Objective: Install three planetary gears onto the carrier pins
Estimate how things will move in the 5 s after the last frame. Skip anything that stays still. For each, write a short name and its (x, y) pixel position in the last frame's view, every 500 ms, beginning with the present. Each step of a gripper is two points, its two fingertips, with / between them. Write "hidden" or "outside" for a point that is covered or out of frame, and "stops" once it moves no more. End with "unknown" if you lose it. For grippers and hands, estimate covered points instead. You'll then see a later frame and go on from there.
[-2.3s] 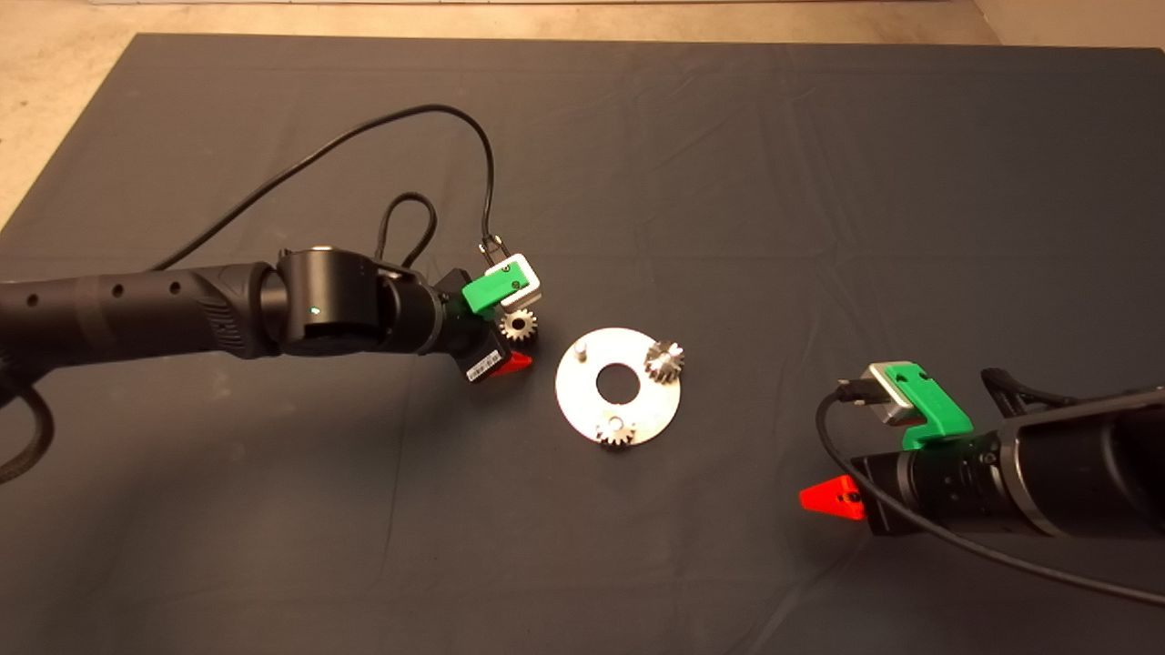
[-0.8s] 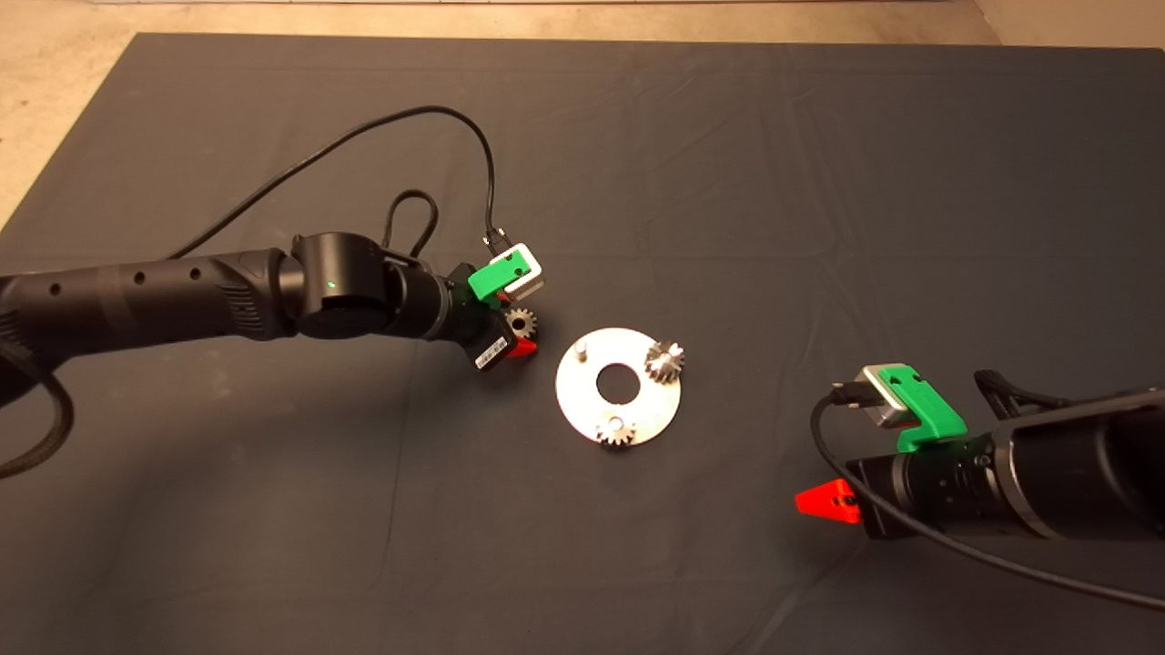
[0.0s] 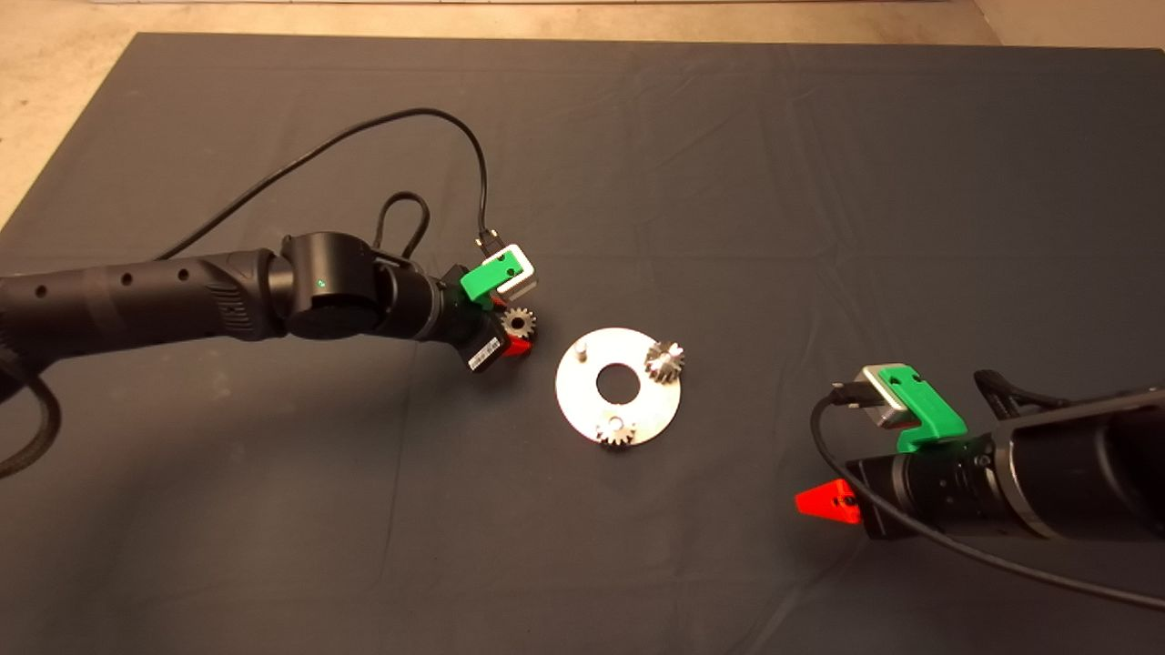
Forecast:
small steel gear: (519, 326) (515, 321) (515, 320) (515, 320) (515, 326) (516, 338) (528, 346) (562, 352) (566, 348) (575, 338) (576, 334)
robot's left gripper: (504, 314)/(521, 341) (502, 318)/(515, 338) (503, 319)/(515, 337) (504, 320)/(514, 336) (503, 325)/(512, 338) (504, 337)/(513, 350) (509, 348)/(517, 361) (547, 353)/(555, 368) (551, 349)/(559, 363) (569, 345)/(578, 359) (563, 335)/(572, 348)

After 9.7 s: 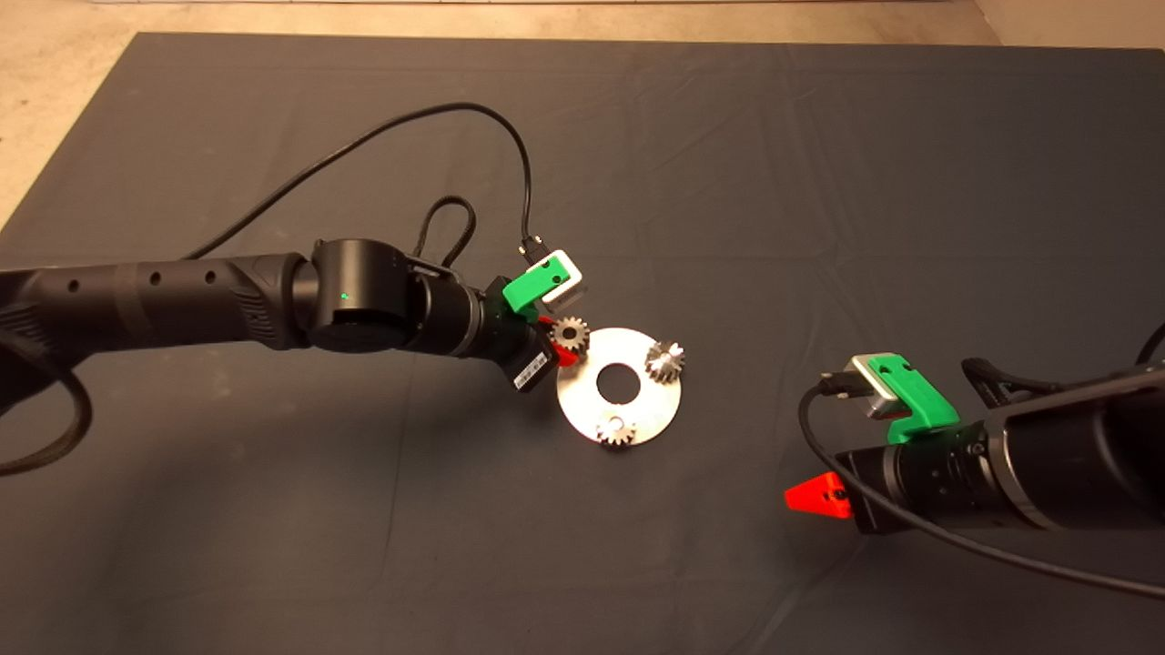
robot's right gripper: (796, 497)/(867, 487) (796, 492)/(868, 482) (798, 488)/(870, 478) (799, 485)/(871, 475) (801, 478)/(873, 468) stops

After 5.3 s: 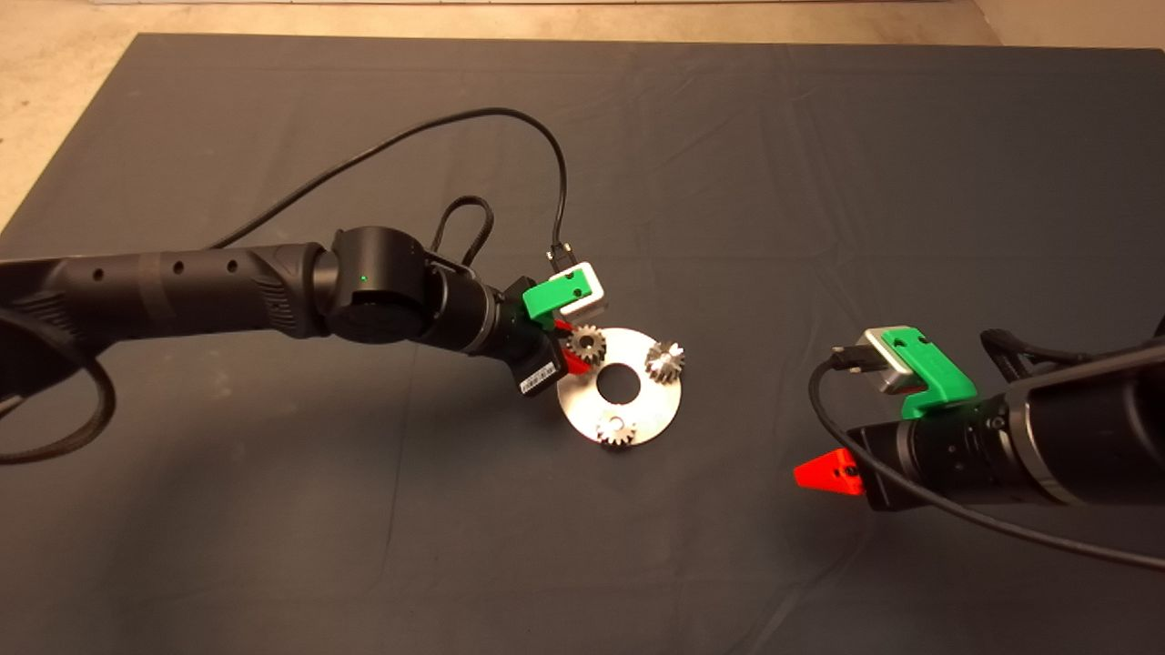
small steel gear: (586, 344) (584, 342) (582, 341) (576, 345) (570, 350) stops
robot's left gripper: (572, 347)/(577, 359) (572, 345)/(577, 358) (563, 342)/(568, 356) (561, 342)/(567, 355) (554, 352)/(559, 364) (554, 353)/(559, 366) (553, 353)/(559, 367) (549, 352)/(557, 372) (534, 350)/(546, 376) (439, 353)/(459, 376) (366, 503)/(399, 523)
robot's right gripper: (805, 474)/(877, 463) (805, 474)/(878, 463) (805, 474)/(877, 463) (804, 474)/(877, 463) (805, 473)/(878, 463) (804, 474)/(877, 463) (805, 473)/(877, 463) (805, 473)/(877, 463) (805, 473)/(877, 463) (689, 476)/(759, 444) (629, 468)/(704, 432)

